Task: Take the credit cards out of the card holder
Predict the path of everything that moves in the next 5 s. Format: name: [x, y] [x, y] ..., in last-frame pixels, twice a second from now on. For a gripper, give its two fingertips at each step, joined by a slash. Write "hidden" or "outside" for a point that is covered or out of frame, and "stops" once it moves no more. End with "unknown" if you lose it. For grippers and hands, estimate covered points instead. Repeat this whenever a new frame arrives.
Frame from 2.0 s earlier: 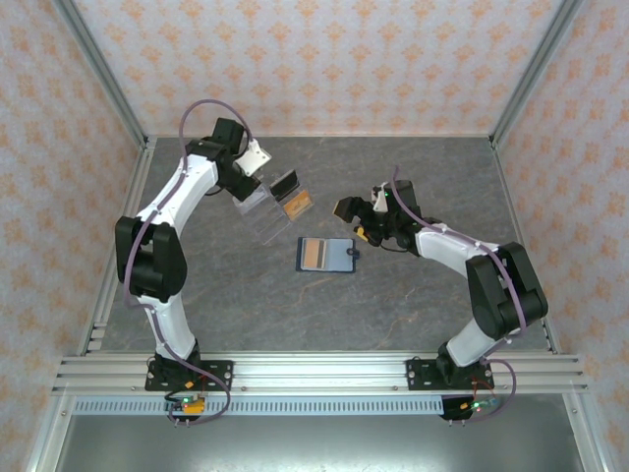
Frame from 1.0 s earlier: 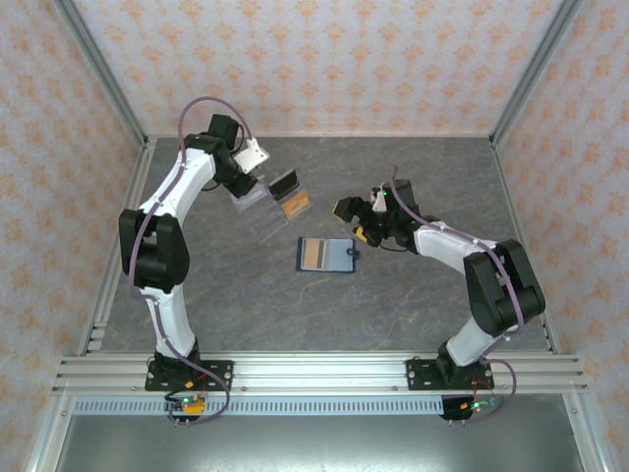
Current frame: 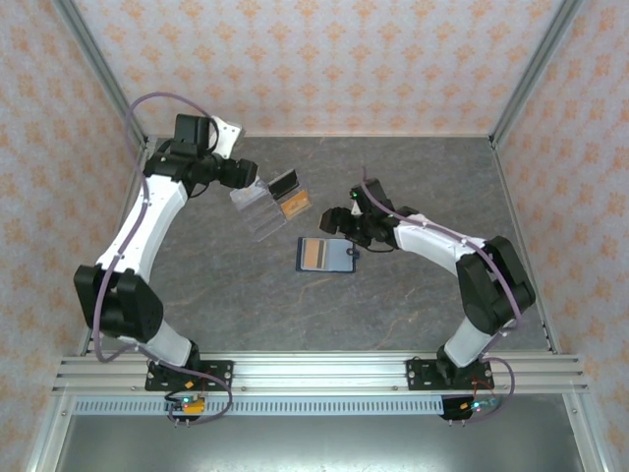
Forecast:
robot's left gripper: [227, 162]/[252, 170] [233, 202]/[263, 199] [256, 227]/[278, 219] [293, 250]/[305, 245] [297, 246]/[307, 242] [298, 246]/[308, 242] [303, 252]/[311, 249] [306, 252]/[312, 250] [309, 253]/[313, 251] stops
robot's right gripper: [324, 225]/[345, 234] [319, 247]/[335, 249] [327, 250]/[338, 250] stops

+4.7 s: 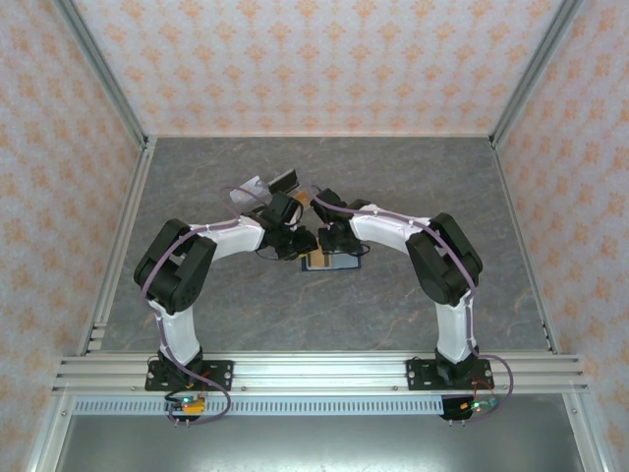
orange credit card: [320, 253] [322, 252] [317, 251] [332, 252] [335, 251] [335, 251] [335, 251] [337, 250] [328, 250] [316, 240] [307, 224]
robot's left gripper: [309, 252]/[315, 249] [315, 251]/[316, 250] [314, 246]/[318, 244] [335, 245]/[347, 239] [322, 247]/[328, 244] [323, 250]/[327, 247] [325, 251]/[330, 248] [328, 250]/[330, 249] [324, 248]/[324, 248] [309, 238]/[309, 238] [301, 186]/[301, 186]
robot's right gripper: [330, 248]/[340, 247] [331, 248]/[340, 247] [330, 234]/[347, 235] [357, 222]/[373, 227] [346, 233]/[353, 235] [340, 240]/[345, 241] [341, 246]/[346, 247] [341, 245]/[346, 246] [343, 245]/[348, 246] [344, 233]/[361, 237] [345, 230]/[376, 235]

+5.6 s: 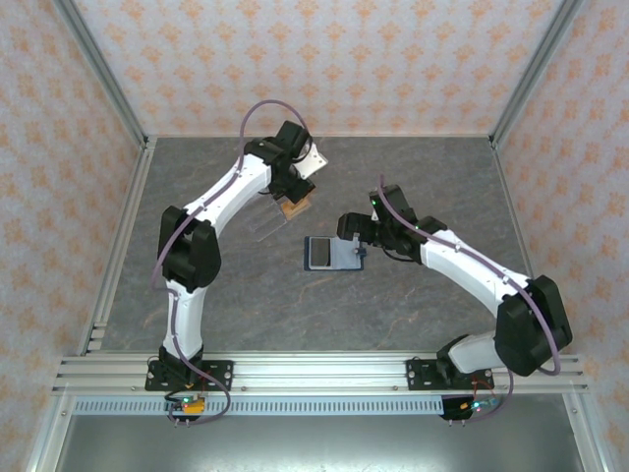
robot's left gripper: [302, 192]/[302, 192] [296, 188]/[296, 188] [296, 193]/[296, 193] [294, 196]/[294, 196] [291, 188]/[296, 195] [274, 179]/[290, 188] [269, 225]/[288, 225] [299, 249]/[307, 247] [307, 255]/[310, 254] stops
robot's right gripper: [344, 228]/[376, 233] [342, 225]/[374, 231] [342, 226]/[373, 232] [342, 227]/[373, 233] [342, 228]/[373, 233] [336, 239]/[356, 243] [326, 252]/[334, 254] stops

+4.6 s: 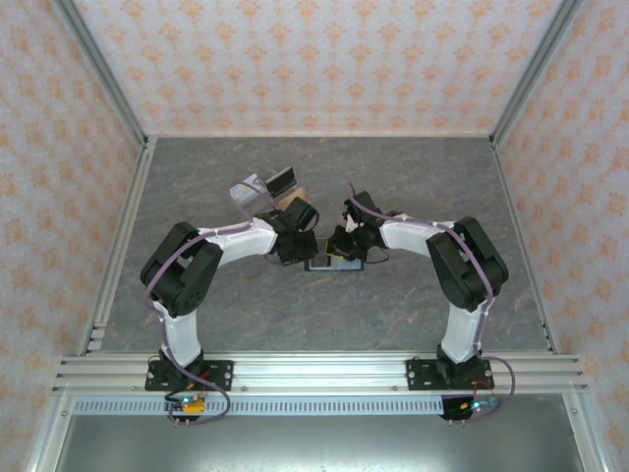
black credit card: [319, 252] [320, 252] [322, 251] [328, 248] [328, 248] [328, 248] [333, 242] [337, 223] [328, 200] [326, 190] [325, 190]
robot's left gripper: [309, 256]/[309, 255] [309, 256]/[309, 256] [307, 256]/[308, 256] [305, 252]/[308, 251] [317, 254]/[317, 254] [318, 253]/[318, 253] [314, 253]/[319, 252] [303, 232]/[318, 225] [311, 211]/[324, 200] [316, 198]/[319, 194] [317, 196]/[317, 196]
robot's right gripper: [329, 253]/[332, 254] [327, 253]/[331, 254] [332, 253]/[332, 253] [337, 248]/[337, 248] [337, 249]/[337, 249] [329, 247]/[332, 249] [338, 245]/[338, 245] [341, 229]/[341, 229] [330, 202]/[330, 202] [330, 193]/[330, 193] [330, 193]/[333, 201]

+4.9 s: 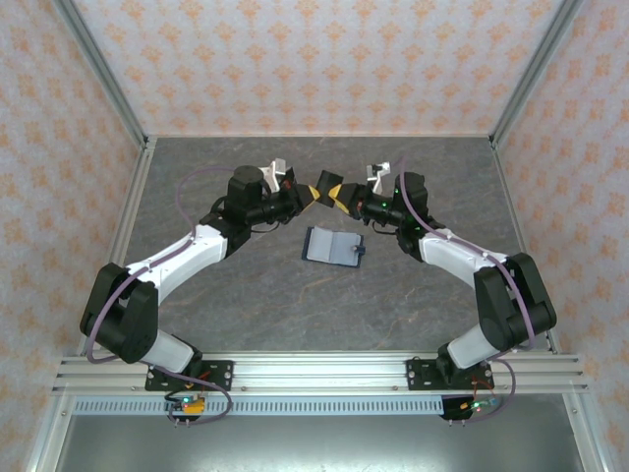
black credit card: [328, 189] [309, 184] [292, 171] [289, 173] [286, 176] [284, 178] stops
robot's left gripper: [317, 195]/[317, 195] [296, 192]/[296, 192] [283, 174]/[283, 174] [285, 176]/[285, 176] [279, 171]/[279, 171] [277, 174]/[277, 174] [274, 173]/[277, 176] [270, 170]/[279, 178] [273, 179]/[289, 182] [301, 233]/[313, 232] [307, 244]/[317, 243]
robot's right gripper: [330, 193]/[332, 196] [340, 197]/[352, 214] [342, 202]/[359, 218] [343, 203]/[360, 219] [342, 206]/[359, 223] [341, 205]/[357, 224] [340, 202]/[356, 221] [339, 203]/[355, 223] [331, 217]/[350, 230] [344, 237]/[359, 245] [343, 248]/[357, 255]

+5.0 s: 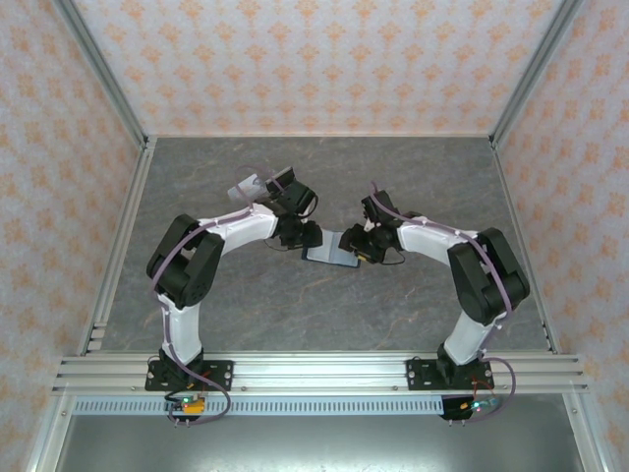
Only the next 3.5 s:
robot's left gripper: [307, 244]/[318, 243] [323, 245]/[323, 245] [302, 229]/[320, 226] [192, 213]/[229, 206] [152, 237]/[185, 221] [174, 223]/[209, 214] [187, 224]/[221, 219] [186, 223]/[220, 219]
robot's right gripper: [343, 248]/[357, 255] [344, 250]/[352, 253] [347, 230]/[369, 239] [424, 187]/[458, 206] [448, 216]/[482, 233] [441, 215]/[474, 229] [433, 212]/[466, 223] [432, 214]/[465, 225]

